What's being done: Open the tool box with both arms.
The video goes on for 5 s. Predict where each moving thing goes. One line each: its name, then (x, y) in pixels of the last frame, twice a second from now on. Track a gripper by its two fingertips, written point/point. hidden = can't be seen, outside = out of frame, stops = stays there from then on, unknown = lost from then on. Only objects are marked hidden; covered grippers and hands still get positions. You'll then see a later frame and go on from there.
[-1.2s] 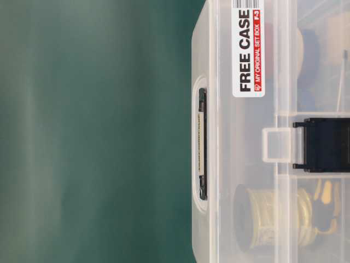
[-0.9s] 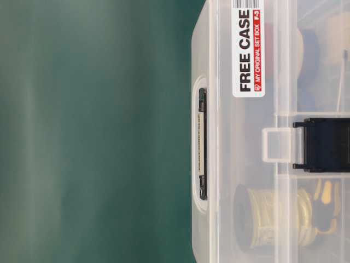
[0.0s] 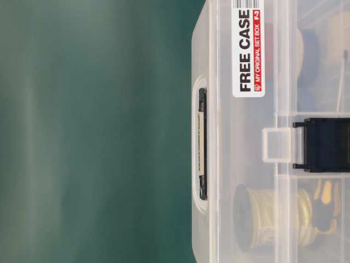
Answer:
translucent plastic toolbox lid: (241, 141) (241, 141) (241, 140) (226, 142) (198, 141) (182, 141) (172, 141) (171, 141) (172, 141) (180, 141) (189, 141)
right gripper: outside outside outside outside outside outside (153, 10)/(149, 13) (157, 21)/(153, 23) (162, 29)/(158, 31) (165, 22)/(161, 24) (168, 11)/(164, 14)

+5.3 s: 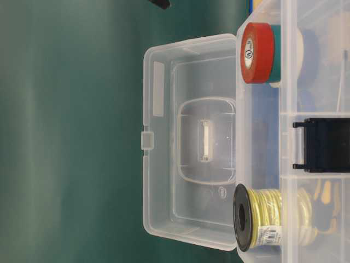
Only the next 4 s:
right gripper: (169, 5)/(165, 8) (176, 7)/(172, 11) (183, 9)/(178, 14) outside outside outside outside outside outside

